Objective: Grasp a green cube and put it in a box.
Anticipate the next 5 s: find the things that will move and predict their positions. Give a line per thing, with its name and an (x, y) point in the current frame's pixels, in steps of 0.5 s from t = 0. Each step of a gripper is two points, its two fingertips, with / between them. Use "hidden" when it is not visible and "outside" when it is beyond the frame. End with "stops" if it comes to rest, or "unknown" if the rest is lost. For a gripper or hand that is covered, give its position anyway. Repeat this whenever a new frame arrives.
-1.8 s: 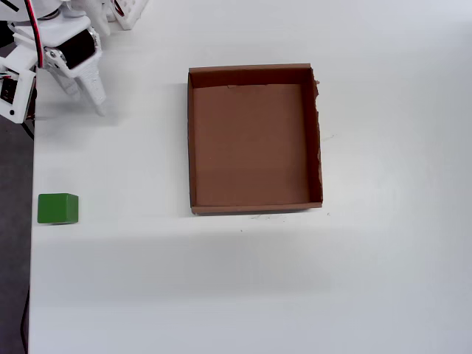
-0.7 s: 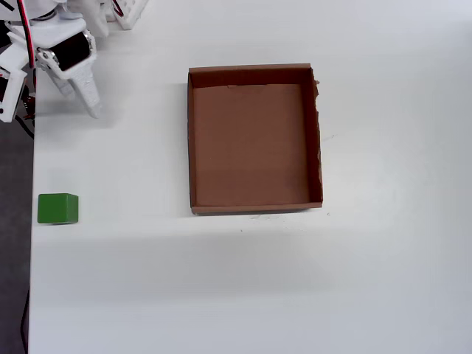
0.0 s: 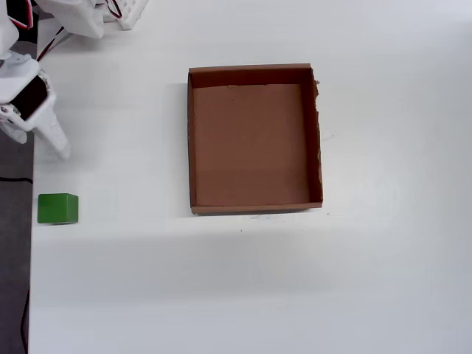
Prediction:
green cube: (58, 209) (58, 209) (58, 209) (58, 209) (60, 210) (66, 210) (102, 190) (198, 128) (243, 125) (251, 137) hidden
gripper: (21, 137)/(35, 144) (24, 179)/(40, 185) (32, 191)/(50, 196) (36, 198)/(53, 202) (39, 200)/(46, 201) (43, 201)/(45, 201) (77, 190)/(77, 190) (172, 126)/(172, 126) (212, 111)/(212, 111) (225, 134)/(225, 134) (207, 138)/(216, 137)

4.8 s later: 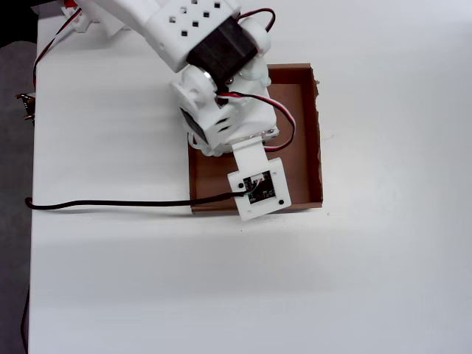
gripper: (223, 138)/(230, 137) (107, 122)/(116, 125) (69, 66)/(76, 71) (77, 71)/(82, 76) (75, 75)/(80, 80) stops

